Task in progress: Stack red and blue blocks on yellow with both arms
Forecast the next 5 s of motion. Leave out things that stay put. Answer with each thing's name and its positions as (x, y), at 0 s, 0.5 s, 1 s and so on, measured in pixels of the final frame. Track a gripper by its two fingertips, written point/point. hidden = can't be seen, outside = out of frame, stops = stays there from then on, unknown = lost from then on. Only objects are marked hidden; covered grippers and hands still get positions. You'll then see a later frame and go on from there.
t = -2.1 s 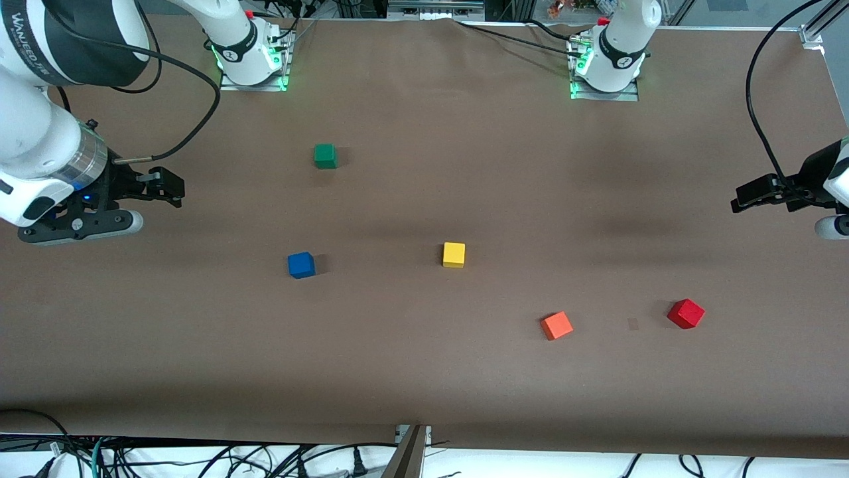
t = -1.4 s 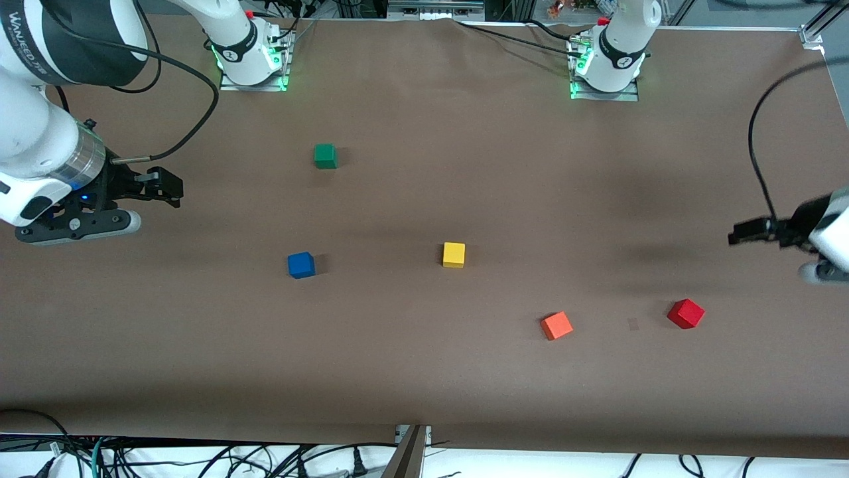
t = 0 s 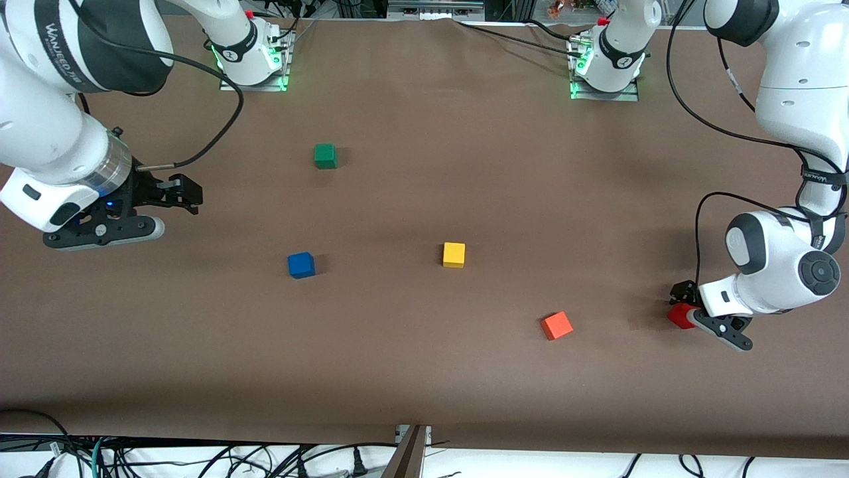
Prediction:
red block: (685, 315) (667, 321) (585, 309) hidden (460, 247) stops
robot's left gripper: (675, 302)/(706, 323) (666, 314)/(687, 325) (554, 292)/(577, 295) (466, 251)/(488, 251) (446, 241)/(468, 242) (447, 244)/(469, 245) (446, 244)/(469, 246) (469, 269)/(508, 266) (626, 285)/(676, 277) (706, 251)/(757, 245) (711, 246)/(762, 241)
robot's right gripper: (138, 216)/(194, 210) (155, 210)/(209, 205) (154, 210)/(209, 205) (155, 210)/(209, 205) (165, 174)/(219, 167) (136, 143)/(190, 138) (125, 143)/(177, 141) (139, 132)/(191, 127) (154, 167)/(204, 162) (197, 217)/(242, 212) (258, 255)/(295, 252)

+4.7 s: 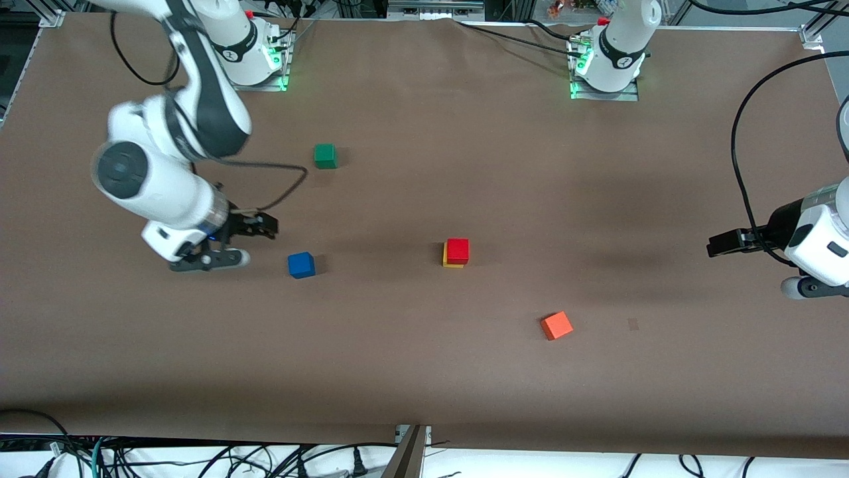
blue block: (301, 266) (301, 266) (301, 266) (305, 267) (364, 250) (421, 233) (454, 227) (456, 233) (456, 239) stops
robot's left gripper: (711, 250)/(761, 245) (729, 226)/(782, 220) (720, 214)/(771, 207) stops
robot's right gripper: (230, 240)/(271, 236) (271, 264)/(306, 261) (285, 266)/(316, 263) (295, 267)/(316, 265) (336, 250)/(359, 249) (413, 228)/(437, 230) (448, 223)/(471, 225) (444, 233)/(466, 235) (445, 242)/(468, 243) (446, 243)/(469, 244) (439, 242)/(475, 244)

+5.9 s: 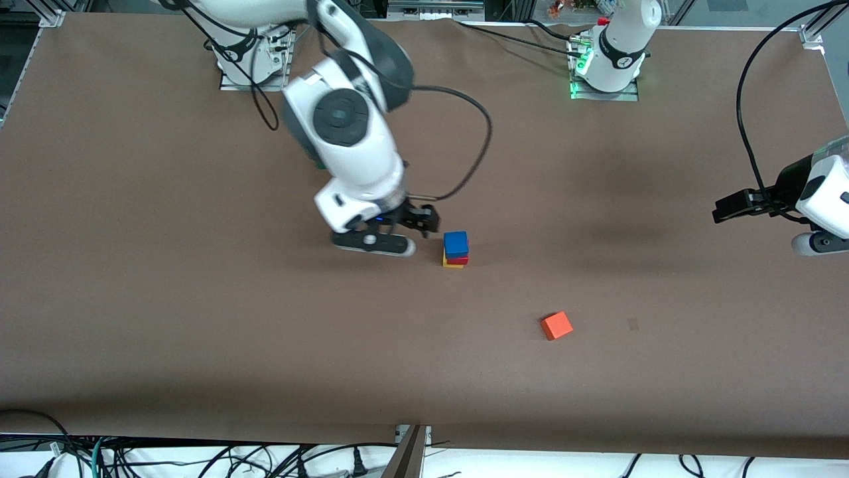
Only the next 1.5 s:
robot's right gripper: (379, 228)/(423, 234) (272, 199)/(321, 201) (180, 148)/(230, 145) (152, 151)/(204, 146)

